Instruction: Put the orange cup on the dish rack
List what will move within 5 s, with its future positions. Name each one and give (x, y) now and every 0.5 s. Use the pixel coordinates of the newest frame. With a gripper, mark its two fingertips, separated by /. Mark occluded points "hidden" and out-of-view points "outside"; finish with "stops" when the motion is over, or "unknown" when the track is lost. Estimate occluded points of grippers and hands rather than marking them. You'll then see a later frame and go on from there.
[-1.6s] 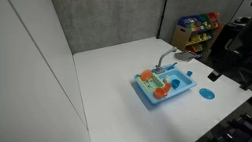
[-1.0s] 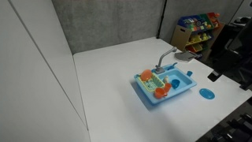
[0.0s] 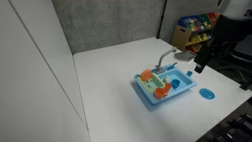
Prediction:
gripper: (215, 63)/(199, 71) (204, 65)/(188, 71) (194, 69)/(180, 74) (188, 73)/(173, 76) (186, 75)/(172, 78) (186, 80)/(172, 83) (186, 81)/(172, 84) (181, 79)/(168, 82) (180, 83)/(167, 85) (177, 85)/(165, 87) (174, 86)/(165, 88)

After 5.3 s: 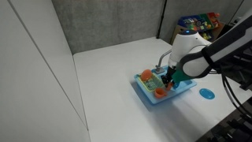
small orange cup: (169, 86) (166, 80) (163, 80) (159, 81) (156, 82) (155, 84) (154, 85) (154, 87) stops
gripper: (172, 85)/(167, 86) (169, 79)/(164, 80) (165, 74)/(159, 75) (162, 78)/(157, 79) (159, 82)/(154, 82) (157, 83)/(152, 84) (157, 84)/(151, 84) (160, 81)/(148, 83) (161, 78)/(149, 79) (166, 72)/(153, 74) (177, 68)/(164, 70)

